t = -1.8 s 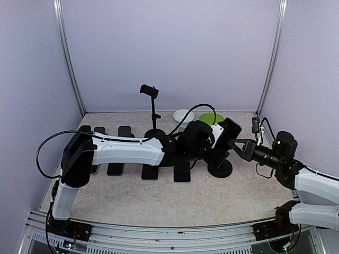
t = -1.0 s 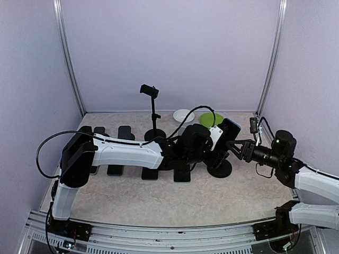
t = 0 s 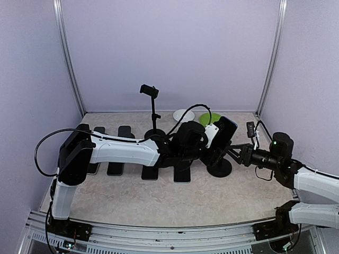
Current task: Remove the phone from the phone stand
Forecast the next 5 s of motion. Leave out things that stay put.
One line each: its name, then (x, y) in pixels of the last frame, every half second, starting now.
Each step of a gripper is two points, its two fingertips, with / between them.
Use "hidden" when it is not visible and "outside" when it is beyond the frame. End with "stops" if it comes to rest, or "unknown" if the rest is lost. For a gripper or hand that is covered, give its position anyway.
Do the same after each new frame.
black phone with blue edge: (222, 135) (222, 135) (223, 137) (223, 138) (222, 140) (222, 141) (231, 151) (208, 129) (199, 127) (195, 127) (193, 127)
short black phone stand with round base: (220, 156) (220, 156) (221, 156) (221, 157) (221, 157) (221, 158) (221, 157) (220, 147) (218, 134) (216, 129) (216, 130)
robot's left gripper: (212, 143)/(225, 153) (213, 143)/(225, 153) (212, 143)/(224, 153) (212, 145)/(224, 154) (213, 147)/(224, 156) (217, 152)/(226, 162) (227, 161)/(233, 173) (207, 141)/(216, 152) (196, 137)/(207, 146) (193, 137)/(204, 145) (191, 137)/(203, 144)
robot's right gripper: (225, 149)/(229, 148) (225, 144)/(228, 144) (227, 144)/(229, 144) (230, 147)/(231, 146) (230, 148)/(232, 147) (230, 149)/(231, 148) (230, 144)/(231, 143) (227, 134)/(229, 133) (223, 121)/(225, 121) (220, 116)/(222, 116) (218, 115)/(226, 113)

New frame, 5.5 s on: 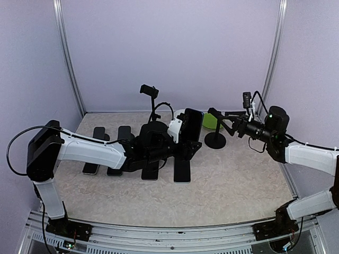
black phone with blue edge: (191, 128) (201, 130) (203, 132) (211, 143) (217, 156) (216, 167) stops
robot's left gripper: (188, 138)/(201, 145) (196, 139)/(210, 147) (197, 141)/(211, 149) (192, 141)/(211, 153) (185, 142)/(204, 154) (173, 138)/(193, 147) (164, 138)/(183, 145) (160, 137)/(179, 142) (152, 132)/(171, 133) (122, 126)/(139, 122) (102, 149)/(119, 144)
robot's right gripper: (218, 118)/(225, 114) (208, 140)/(212, 136) (207, 139)/(207, 139) (211, 142)/(212, 142) (222, 158)/(222, 158) (221, 167)/(222, 167) (222, 167)/(224, 168) (224, 162)/(228, 167) (228, 144)/(235, 150) (235, 131)/(245, 133) (230, 148)/(242, 147)

